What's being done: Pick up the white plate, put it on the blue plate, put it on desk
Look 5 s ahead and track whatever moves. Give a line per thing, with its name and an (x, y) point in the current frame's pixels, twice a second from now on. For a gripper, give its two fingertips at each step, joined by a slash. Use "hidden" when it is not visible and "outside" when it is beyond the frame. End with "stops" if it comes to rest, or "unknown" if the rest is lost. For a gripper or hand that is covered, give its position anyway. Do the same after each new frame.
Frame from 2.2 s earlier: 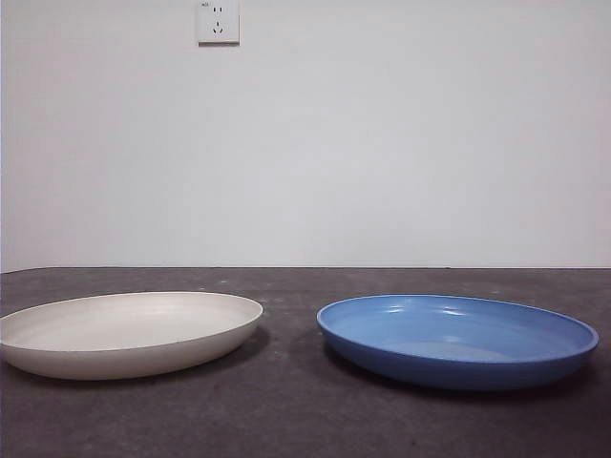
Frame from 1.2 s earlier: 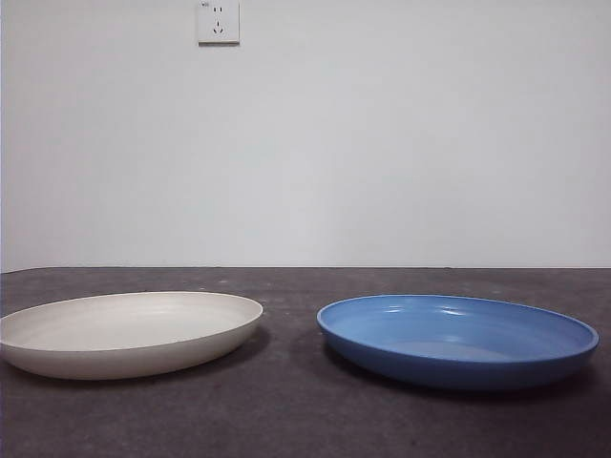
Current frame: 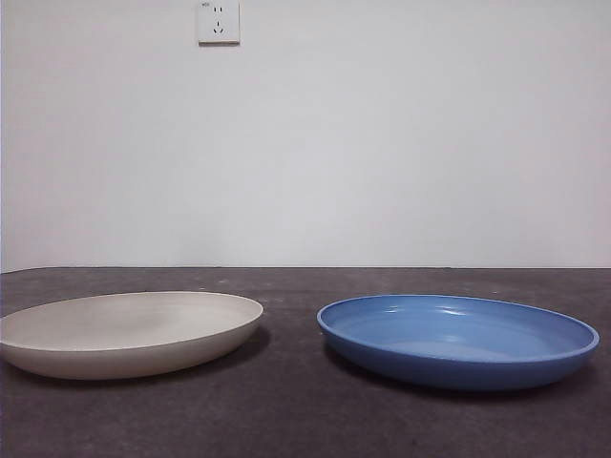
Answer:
white plate: (131, 335) (131, 335) (131, 335) (131, 335) (131, 335) (131, 335) (131, 335) (131, 335) (131, 335) (132, 334) (149, 305)
left gripper: outside outside (119, 0)/(49, 19) (109, 7)/(31, 52) (87, 81)/(3, 155) (85, 192)/(0, 251) (94, 247)/(0, 302) (97, 263)/(0, 317) (90, 284)/(0, 330) (43, 332)/(5, 339) (50, 305)/(32, 310)

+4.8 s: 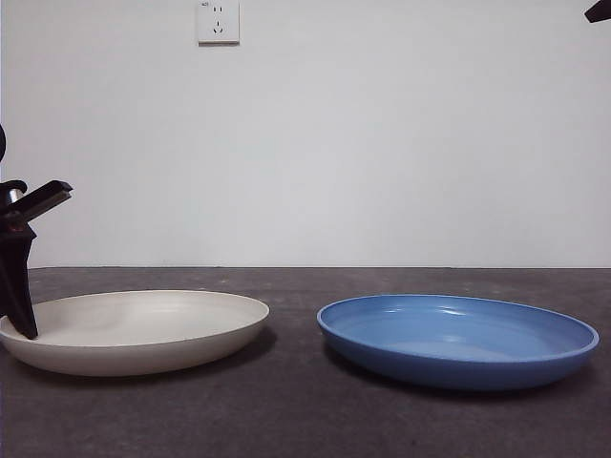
white plate: (135, 332) (175, 258) (278, 203) (401, 255) (453, 292) (453, 316) (453, 323) stops
left gripper: (33, 338)/(16, 342) (79, 249)/(60, 255) (186, 194)/(169, 198) (293, 243)/(276, 245) (335, 278)/(316, 278) (364, 278)/(315, 303) (391, 183)/(305, 238) (375, 79)/(294, 146) outside outside outside
right gripper: (509, 0)/(586, 17) outside outside outside outside outside outside outside outside outside (506, 125)/(593, 187)

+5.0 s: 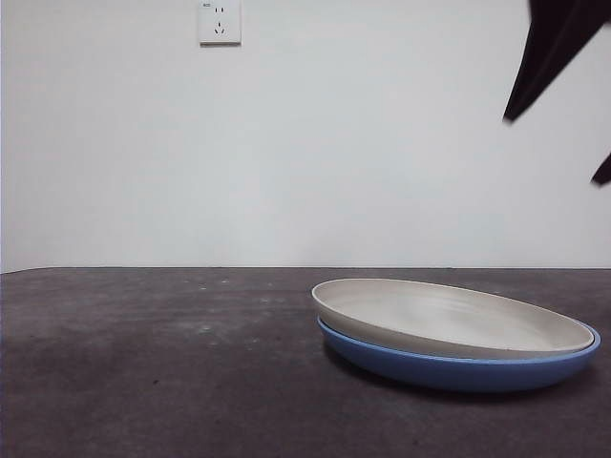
white plate: (453, 323) (453, 323) (453, 323) (452, 324) (443, 324) (425, 299) (343, 254) (267, 272) (275, 320) (278, 324) (278, 324)
blue plate: (457, 343) (457, 343) (457, 343) (457, 343) (449, 343) (433, 317) (349, 273) (273, 292) (281, 338) stops
right gripper: (507, 121)/(594, 183) (489, 227)/(578, 274) (480, 279)/(568, 321) (491, 309)/(569, 331) (535, 329)/(556, 325) (521, 292)/(541, 288) (446, 258)/(465, 255) (381, 275)/(400, 273) (383, 312)/(406, 313) (365, 310)/(413, 328) (344, 270)/(432, 305)

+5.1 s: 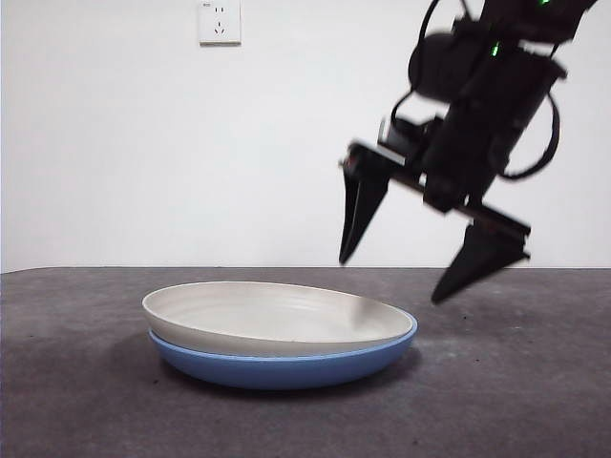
right gripper: (342, 264)/(434, 302) (365, 123)/(455, 173) (432, 5)/(525, 75) outside outside outside outside outside outside outside outside

